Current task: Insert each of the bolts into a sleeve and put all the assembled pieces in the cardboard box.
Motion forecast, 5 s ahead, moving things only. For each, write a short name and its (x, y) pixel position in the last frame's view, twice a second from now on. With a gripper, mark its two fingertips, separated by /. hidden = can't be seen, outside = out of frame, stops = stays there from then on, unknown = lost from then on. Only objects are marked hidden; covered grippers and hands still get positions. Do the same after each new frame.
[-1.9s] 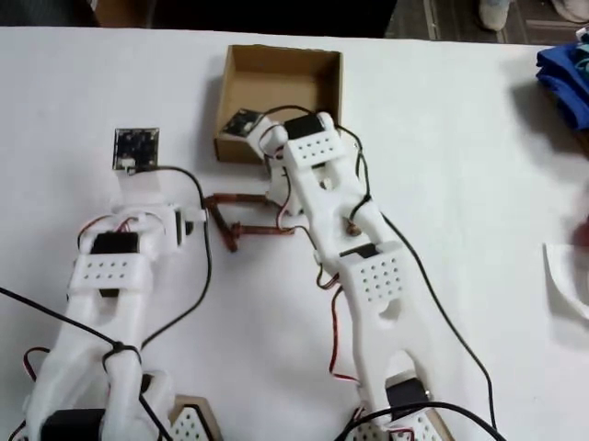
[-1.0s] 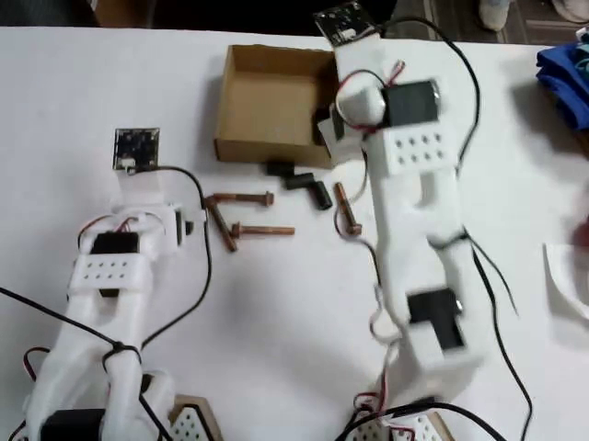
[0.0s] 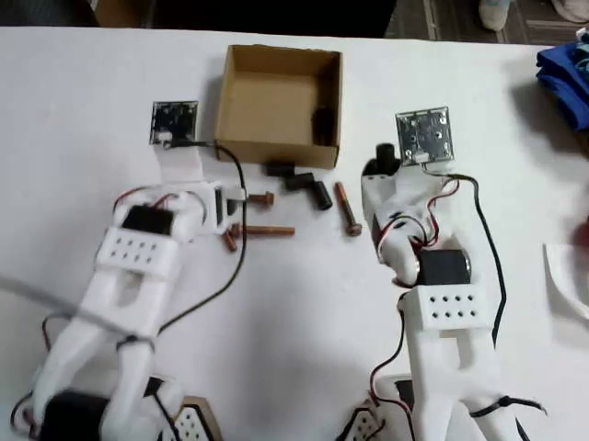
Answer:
black sleeve: (386, 156) (387, 149) (379, 149) (375, 150) (375, 150) (375, 150) (375, 150) (375, 150) (374, 153) (374, 158) (373, 162)
copper bolt: (221, 224) (221, 224) (221, 224) (221, 224) (217, 223) (210, 222) (206, 222) (202, 222) (212, 215) (229, 202) (245, 190)
left gripper: (180, 203)/(210, 206) (190, 233)/(224, 227) (196, 231)/(227, 226) (201, 228)/(229, 225) (203, 225)/(224, 223) (202, 222)/(215, 220) (193, 215)/(207, 211) (188, 213)/(202, 210) (200, 205)/(214, 203) (218, 188)/(232, 187) (237, 170)/(251, 172)
right gripper: (375, 161)/(396, 161) (375, 153)/(398, 153) (368, 154)/(390, 153) (364, 154)/(386, 152) (364, 154)/(386, 152) (364, 154)/(386, 152) (364, 154)/(386, 152) (364, 154)/(386, 152) (363, 157)/(385, 155) (363, 162)/(384, 160) (362, 167)/(383, 165)

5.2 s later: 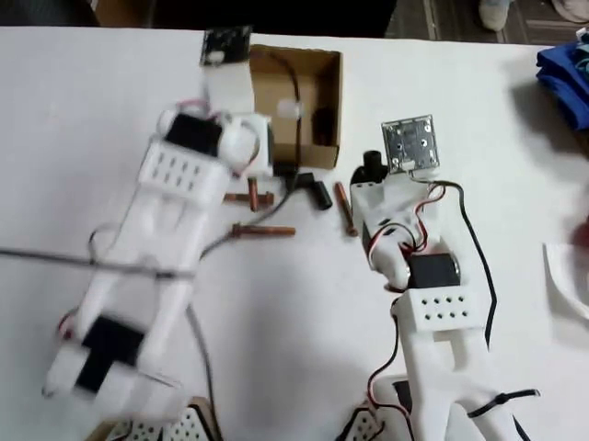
black sleeve: (373, 164) (366, 169) (360, 173) (354, 176) (354, 177) (350, 182) (348, 184) (351, 181) stops
copper bolt: (252, 185) (264, 162) (276, 139) (296, 124) (330, 133) (345, 137) (354, 140) (354, 142) (354, 138) (353, 141) (355, 148)
left gripper: (244, 164)/(259, 165) (258, 144)/(274, 146) (272, 123)/(290, 127) (292, 109)/(313, 114) (326, 117)/(348, 125) (339, 120)/(359, 128) (348, 124)/(368, 132) (348, 125)/(368, 134) (348, 121)/(368, 130) (346, 124)/(366, 132) (347, 132)/(367, 139)
right gripper: (362, 169)/(383, 167) (355, 171)/(377, 169) (349, 174)/(370, 171) (343, 175)/(365, 173) (343, 177)/(365, 174) (340, 182)/(361, 179) (338, 184)/(358, 182) (341, 181)/(362, 178) stops

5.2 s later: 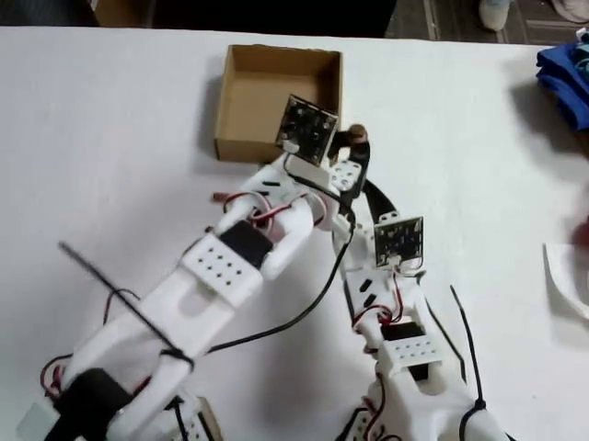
black sleeve: (353, 180) (355, 176) (357, 172) (359, 168) (343, 127) (326, 87) (311, 72) (301, 92) (301, 101) (303, 107) (307, 115)
copper bolt: (355, 151) (356, 156) (358, 162) (359, 167) (343, 128) (326, 89) (311, 76) (302, 96) (302, 107) (304, 112) (308, 121)
left gripper: (347, 135)/(367, 141) (309, 125)/(338, 132) (272, 115)/(310, 122) (234, 106)/(281, 112) (207, 139)/(251, 141) (179, 172)/(221, 169) (163, 192)/(202, 186) stops
right gripper: (343, 181)/(364, 178) (345, 175)/(366, 173) (346, 170)/(368, 167) (348, 164)/(370, 162) (333, 127)/(353, 124) (317, 89)/(336, 85) (303, 75)/(320, 72) (294, 95)/(311, 91) (293, 104)/(311, 100) (294, 109)/(314, 105) (296, 115)/(322, 109)

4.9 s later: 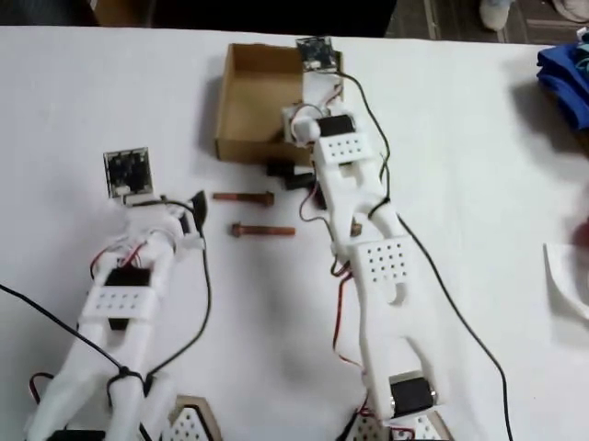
right gripper: (294, 118)/(320, 113) (300, 99)/(328, 94) (313, 127)/(341, 123) (315, 167)/(345, 163) (309, 191)/(338, 186) (303, 196)/(332, 188) (300, 196)/(328, 187) (300, 197)/(328, 189) (308, 198)/(329, 191) (314, 181)/(331, 176) (315, 158)/(332, 154)

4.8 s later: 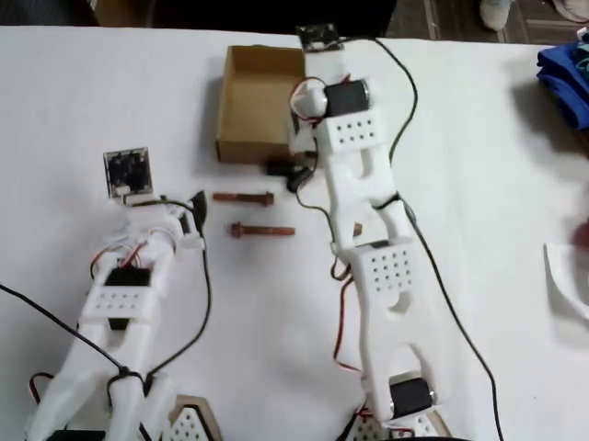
black sleeve: hidden (322, 145) hidden hidden hidden (361, 187) stops
left gripper: (164, 195)/(203, 190) (164, 195)/(203, 190) (170, 196)/(210, 192) (184, 213)/(225, 205) (197, 230)/(239, 218) (210, 244)/(253, 230) (222, 243)/(263, 236) (231, 249)/(267, 242) (239, 243)/(271, 230) (243, 225)/(275, 209) (242, 233)/(271, 219)
right gripper: (316, 165)/(333, 161) (313, 148)/(331, 143) (341, 190)/(360, 186) (344, 189)/(364, 187) (347, 187)/(368, 188) (350, 186)/(371, 189) stops

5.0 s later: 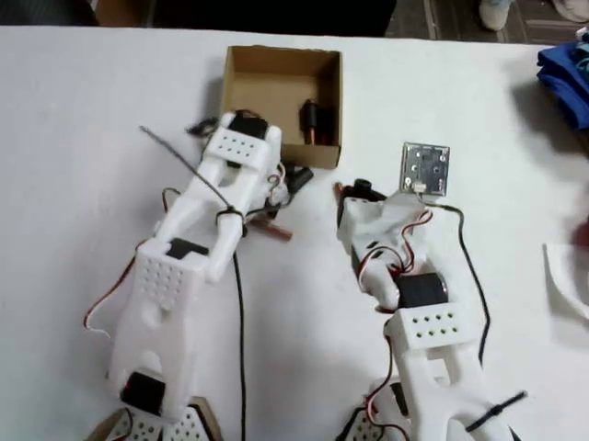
black sleeve: (362, 190) (380, 189) (387, 188) stops
copper bolt: (262, 226) (258, 232) (241, 240) (230, 244) (227, 243) (223, 242) stops
left gripper: (242, 233)/(271, 219) (237, 233)/(266, 228) (230, 236)/(250, 238) (224, 236)/(239, 241) (221, 235)/(235, 239) (218, 234)/(232, 237) (217, 232)/(231, 235) (214, 231)/(231, 234) (207, 231)/(225, 233) (200, 230)/(220, 232) (195, 230)/(216, 232)
right gripper: (351, 188)/(372, 192) (369, 186)/(390, 191) (376, 185)/(398, 191) stops

